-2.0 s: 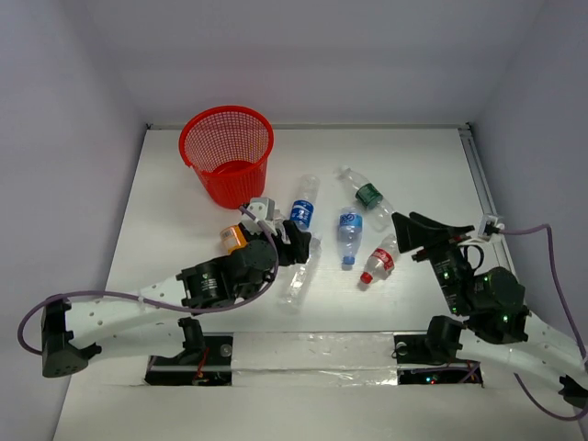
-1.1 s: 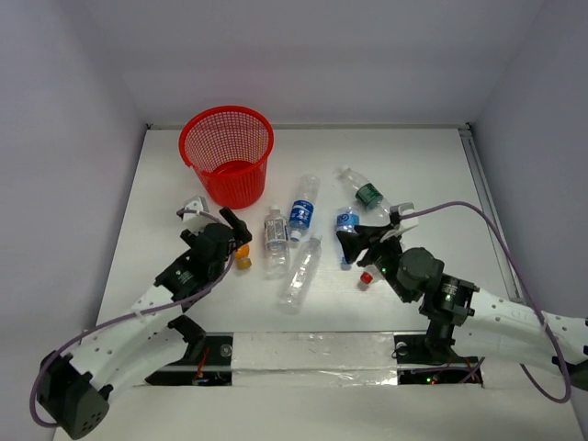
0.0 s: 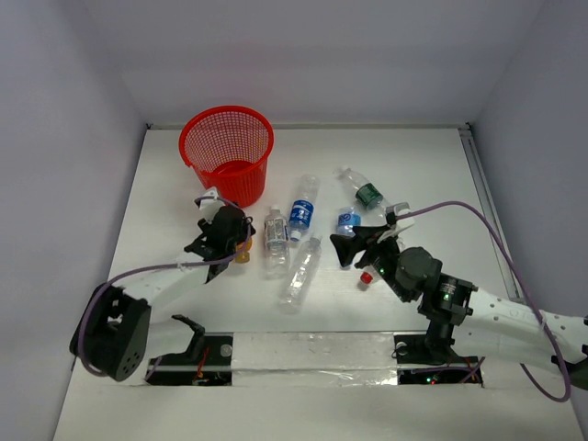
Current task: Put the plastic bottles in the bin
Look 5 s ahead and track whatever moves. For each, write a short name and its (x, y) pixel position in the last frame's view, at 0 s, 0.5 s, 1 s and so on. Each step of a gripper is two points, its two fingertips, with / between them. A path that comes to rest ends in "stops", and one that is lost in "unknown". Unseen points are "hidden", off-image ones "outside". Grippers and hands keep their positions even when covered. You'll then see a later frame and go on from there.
orange juice bottle: (241, 241) (251, 179) (237, 122) hidden (241, 164) (239, 167) (235, 171) stops
bottle with blue cap and light blue label: (347, 237) (347, 237) (347, 237) (347, 234) (346, 234) (348, 225) (328, 187) (254, 138) hidden hidden (224, 178)
left gripper: (227, 235)/(253, 231) (233, 166)/(259, 163) (225, 118)/(252, 118) (207, 122)/(248, 121) (202, 127)/(250, 127) (210, 121)/(246, 126) (206, 131)/(231, 133) (193, 152)/(219, 147) (206, 152)/(232, 152) (265, 169)/(285, 180) (347, 200)/(362, 222)
right gripper: (331, 236)/(353, 228) (334, 242)/(354, 233) (342, 235)/(359, 239) (337, 230)/(358, 234) (335, 229)/(356, 233) (340, 219)/(358, 225) (321, 177)/(338, 190) (249, 125)/(267, 141) (233, 116)/(260, 132) (299, 121)/(318, 143) (399, 139)/(403, 169)

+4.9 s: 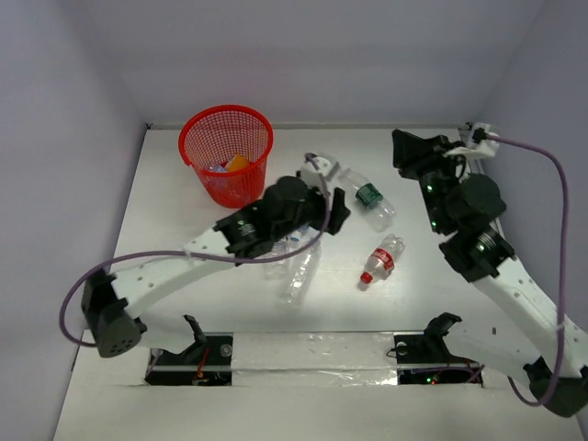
bottle with red cap and red label: (382, 259) (382, 259) (381, 258) (372, 253) (325, 218) (278, 180) (238, 139) (217, 120) (213, 112) (237, 136) (238, 164)
bottle with green label: (368, 197) (368, 197) (368, 197) (368, 197) (368, 197) (368, 197) (368, 197) (367, 197) (368, 183) (341, 155) (294, 120)
left gripper: (335, 191)/(348, 215) (390, 237)/(414, 248) (384, 246)/(404, 267) (372, 243)/(392, 263) (319, 207)/(342, 219) (268, 170)/(294, 175) (226, 126)/(254, 131) (209, 106)/(235, 113) (204, 102)/(230, 109) (201, 116)/(236, 120) (186, 101)/(220, 102)
right gripper: (394, 132)/(399, 162) (417, 165)/(418, 198) (412, 179)/(413, 211) (403, 184)/(406, 214) (379, 179)/(392, 207) (362, 176)/(378, 185) (353, 178)/(370, 177) (355, 189)/(375, 187) (356, 183)/(378, 183) (329, 155)/(348, 166) (282, 120)/(301, 138)

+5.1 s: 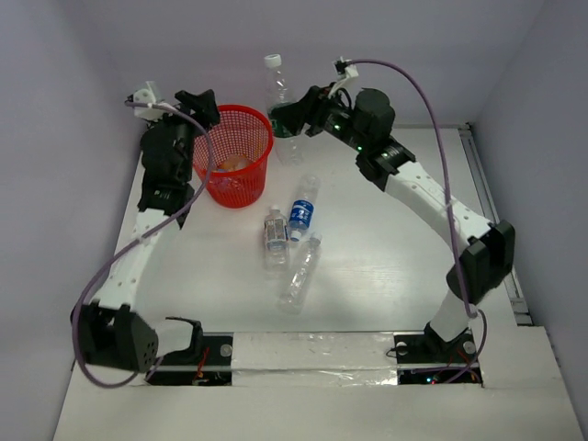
bottle with green label: (283, 112) (229, 107) (210, 147) (219, 151) stops
bottle with dark blue label and white cap: (303, 208) (303, 208) (303, 208) (303, 208) (303, 208) (303, 208) (302, 207) (311, 199) (305, 163) (245, 140) (210, 129)
left gripper: (182, 95)/(214, 95) (182, 146)/(207, 139) (187, 150)/(217, 146) (233, 155)/(259, 164) (280, 182)/(301, 190) (285, 177)/(329, 187) (292, 185)/(322, 187) (300, 175)/(327, 177) (292, 139)/(317, 141) (226, 116)/(252, 118) (188, 107)/(214, 108)
right gripper: (271, 112)/(290, 131) (216, 106)/(235, 122) (212, 126)/(246, 139) (268, 119)/(292, 142) (345, 155)/(361, 186) (340, 223)/(357, 244) (330, 247)/(348, 264) (317, 258)/(334, 270) (304, 257)/(322, 267) (298, 256)/(316, 265) (301, 248)/(318, 259)

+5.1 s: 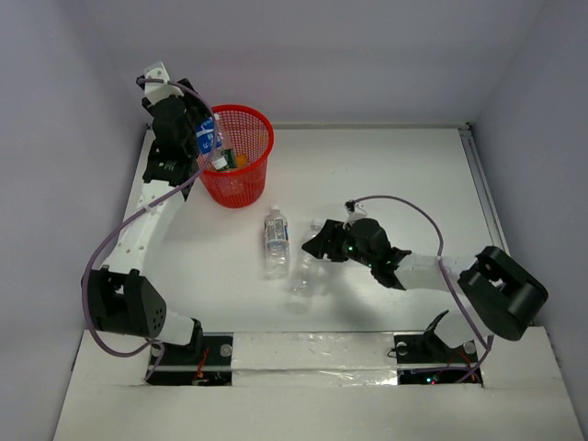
bottle with dark blue label and white cap: (206, 128) (198, 127) hidden hidden (208, 158) stops
clear unlabelled bottle: (307, 259) (321, 245) (326, 219) (325, 183) (286, 124) (263, 111) (254, 120) (247, 125) (242, 127) stops
left gripper: (185, 107)/(210, 107) (178, 107)/(203, 105) (175, 118)/(210, 110) (173, 131)/(223, 116) (180, 104)/(214, 98) (181, 141)/(214, 135) (189, 182)/(217, 176) (208, 206)/(235, 208) (244, 206)/(273, 226) (257, 210)/(282, 228) (257, 221)/(291, 227)
right gripper: (302, 246)/(320, 257) (317, 234)/(334, 250) (322, 208)/(339, 229) (322, 172)/(337, 198) (280, 117)/(293, 143) (254, 110)/(269, 129) (243, 127)/(266, 133) (251, 123)/(273, 132) (287, 87)/(295, 123) (300, 145)/(311, 176) (300, 169)/(316, 198)

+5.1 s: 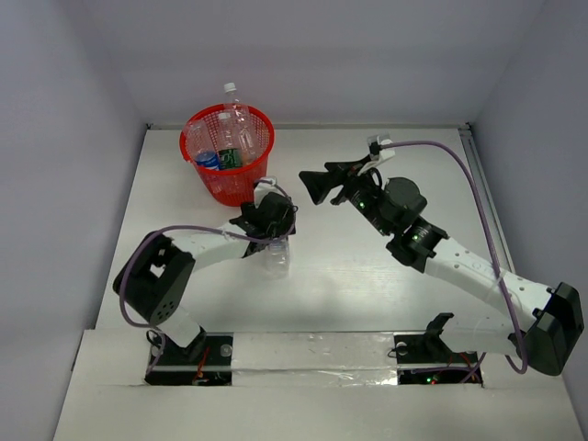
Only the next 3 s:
clear bottle with white label: (277, 243) (281, 225) (272, 158) (217, 124) (219, 132) (227, 144) (226, 147)
left gripper: (257, 223)/(293, 227) (268, 211)/(297, 212) (259, 141)/(286, 145) (204, 116)/(234, 115) (198, 123)/(232, 120) (185, 125)/(238, 126) (184, 112)/(223, 113)
right gripper: (300, 174)/(317, 202) (309, 174)/(325, 203) (342, 181)/(358, 212) (333, 205)/(353, 233) (329, 208)/(349, 235) (325, 209)/(348, 236) (340, 199)/(357, 208)

